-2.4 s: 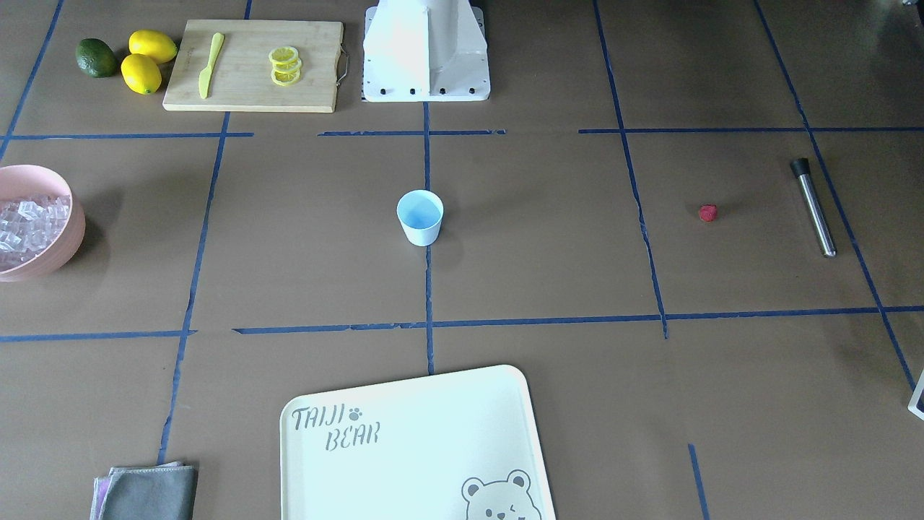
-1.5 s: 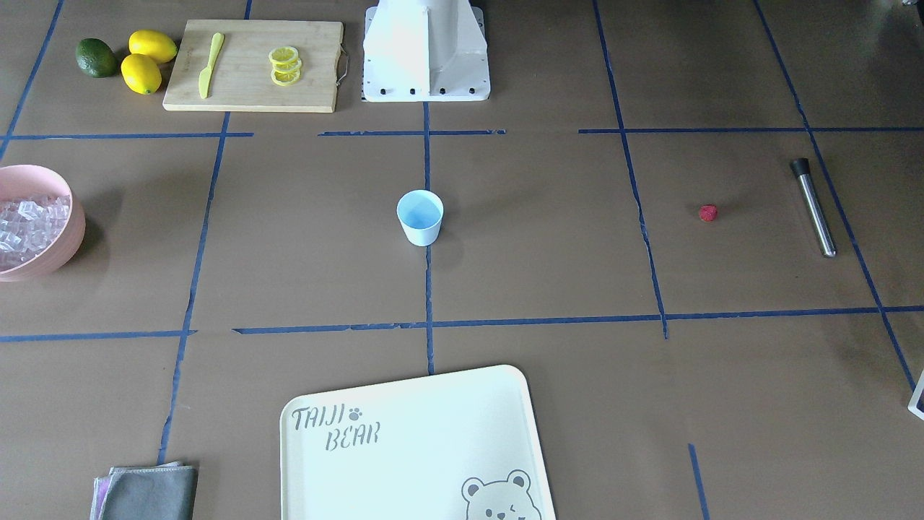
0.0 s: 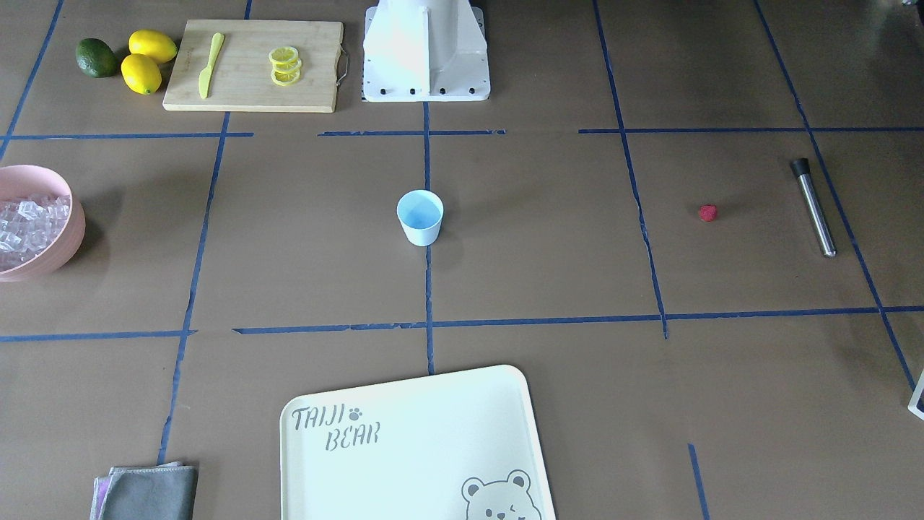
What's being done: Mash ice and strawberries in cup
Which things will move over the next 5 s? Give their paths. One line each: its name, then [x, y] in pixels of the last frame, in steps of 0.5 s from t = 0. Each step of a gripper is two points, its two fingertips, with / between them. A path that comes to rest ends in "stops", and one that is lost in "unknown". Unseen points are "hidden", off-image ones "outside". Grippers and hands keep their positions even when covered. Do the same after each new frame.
clear ice cube: [43, 211] [43, 211] [43, 211] [43, 211] [43, 211] [43, 211] [86, 207] [187, 196] [289, 186] [353, 194] [401, 203]
robot's right gripper: outside [0, 215]/outside [43, 211]/outside [57, 211]/[14, 202] [60, 216]/[20, 207] [52, 217]/[37, 213] [60, 208]/[48, 206] [136, 192]/[125, 193] [292, 188]/[281, 189] [392, 202]/[380, 202] [424, 212]/[412, 211]

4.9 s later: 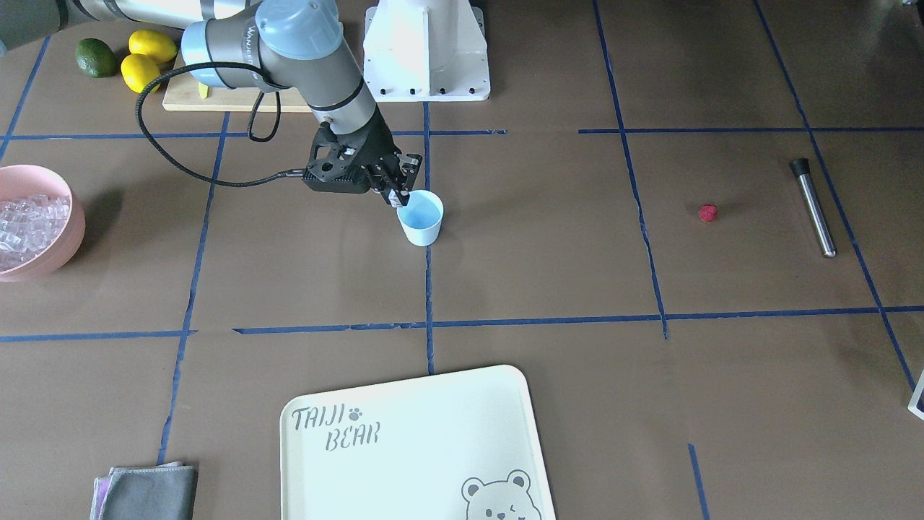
clear ice cube: [399, 201] [408, 210] [418, 220] stops
clear ice cube: [9, 227] [9, 227] [9, 227] [9, 227] [9, 227] [9, 227] [9, 227] [9, 227] [6, 227] [64, 206] [157, 187]
robot's right gripper: [420, 212]/[408, 211] [436, 210]/[404, 208] [341, 223]/[290, 220] [94, 225]/[37, 232] [14, 219]/outside [27, 218]/outside [34, 219]/outside [26, 225]/outside [12, 226]/outside [25, 209]/[11, 209] [163, 184]/[150, 183]

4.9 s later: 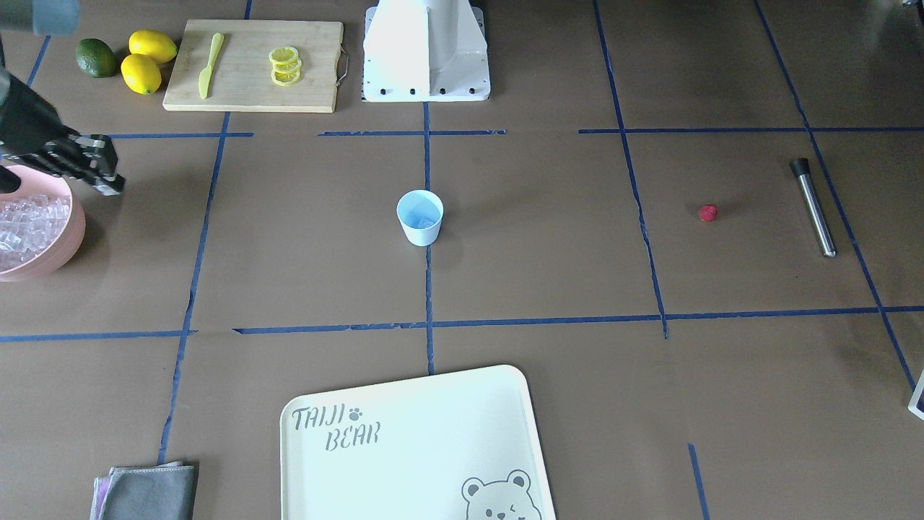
clear ice cube: [113, 189] [299, 179] [386, 187] [408, 208] [422, 221] stops
robot's right gripper: [113, 188]/[100, 188] [326, 172]/[313, 170] [426, 204]/[414, 202] [434, 216]/[421, 214] [409, 213]/[362, 204] [224, 208]/[169, 205] [77, 216]/[17, 214] [30, 226]/outside [26, 236]/outside [26, 240]/outside [28, 243]/outside

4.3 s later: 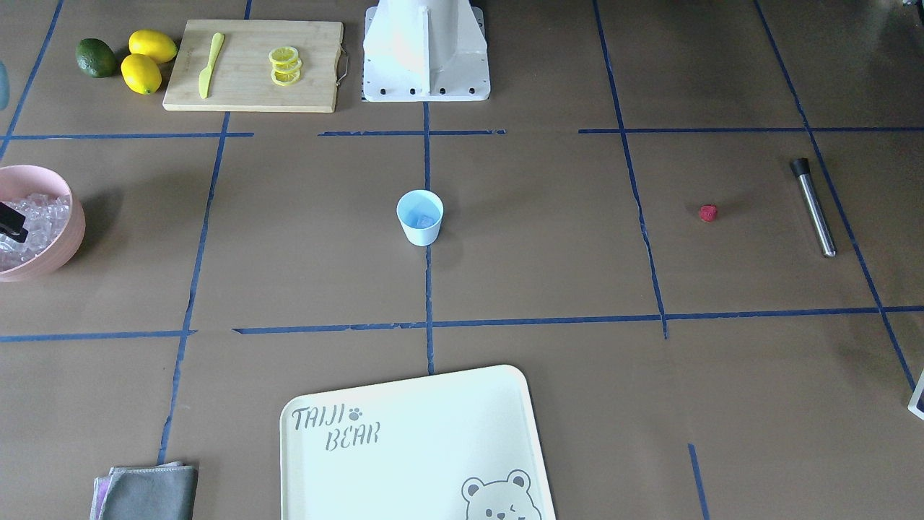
clear ice cube: [13, 243] [13, 243] [13, 243] [43, 224] [104, 187] [215, 192] [338, 207] [422, 217] stops
robot's left gripper: outside outside outside outside outside outside outside/[915, 147] outside/[912, 147] outside/[911, 148] outside/[898, 152] outside/[882, 160]
robot's right gripper: [25, 239]/outside [29, 241]/outside [22, 244]/[2, 243] [25, 235]/[11, 235] [88, 184]/[74, 185] [269, 173]/[257, 172] [397, 210]/[384, 208] [432, 226]/[421, 223] [432, 223]/[421, 221] [434, 217]/[397, 209] [396, 193]/[349, 182]

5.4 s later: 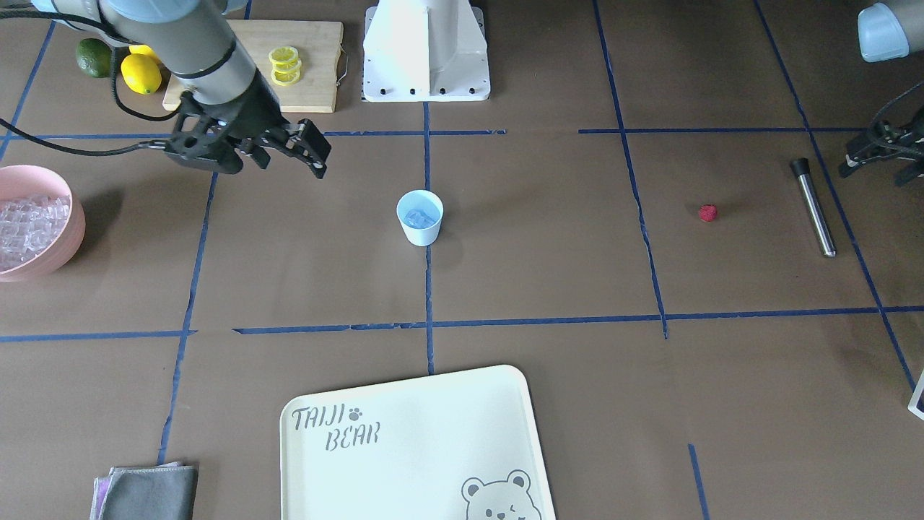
red strawberry: [707, 212] [707, 212] [707, 212] [707, 212] [707, 212] [683, 210] [587, 201] [481, 197] [451, 199] [421, 202] [416, 211]
robot's left gripper: [893, 181]/[845, 173] [808, 201]/[762, 196] [753, 215]/[708, 214] [735, 223]/[692, 222] [729, 222]/[688, 222] [707, 223]/[694, 223] [633, 209]/[620, 209] [493, 206]/[477, 206] [437, 200]/[422, 200] [419, 211]/[403, 211] [434, 211]/[404, 211]
robot's right gripper: [323, 178]/[272, 169] [183, 162]/[122, 159] [118, 163]/[53, 162] stops

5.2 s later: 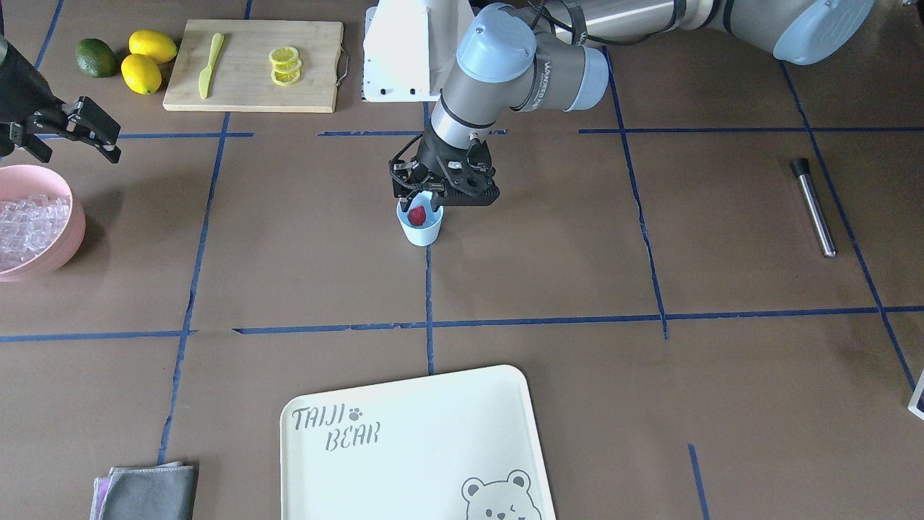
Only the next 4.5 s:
robot's left gripper: [446, 207]/[405, 207] [545, 196]/[500, 190] [752, 195]/[708, 183] [860, 210]/[817, 204] [862, 220]/[823, 221] [864, 222]/[825, 223] [852, 223]/[813, 224] [839, 222]/[801, 222] [829, 224]/[803, 224] [812, 224]/[800, 223]
robot's right gripper: [116, 159]/[53, 158] [85, 160]/[20, 159] [25, 170]/outside [12, 171]/outside stops

